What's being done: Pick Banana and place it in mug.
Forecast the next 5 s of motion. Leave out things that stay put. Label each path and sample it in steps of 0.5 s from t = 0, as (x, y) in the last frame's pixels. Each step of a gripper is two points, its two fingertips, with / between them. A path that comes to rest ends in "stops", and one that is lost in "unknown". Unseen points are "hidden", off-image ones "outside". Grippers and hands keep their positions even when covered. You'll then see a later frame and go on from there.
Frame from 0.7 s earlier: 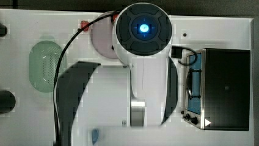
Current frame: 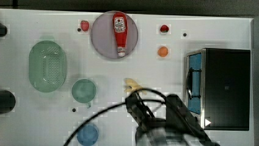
yellow peeled banana: (134, 87) hidden (134, 87) (134, 87) hidden hidden hidden hidden (87, 105) hidden (90, 100)
gripper: (156, 127)/(136, 101) (148, 101)/(130, 87) (147, 96)/(130, 90) (146, 93)/(130, 90) (143, 92)/(131, 91) (136, 88)/(129, 88) (146, 83)/(137, 83) (129, 88)/(117, 87) (79, 110)/(70, 108) (77, 102)/(70, 98) (92, 98)/(84, 94)

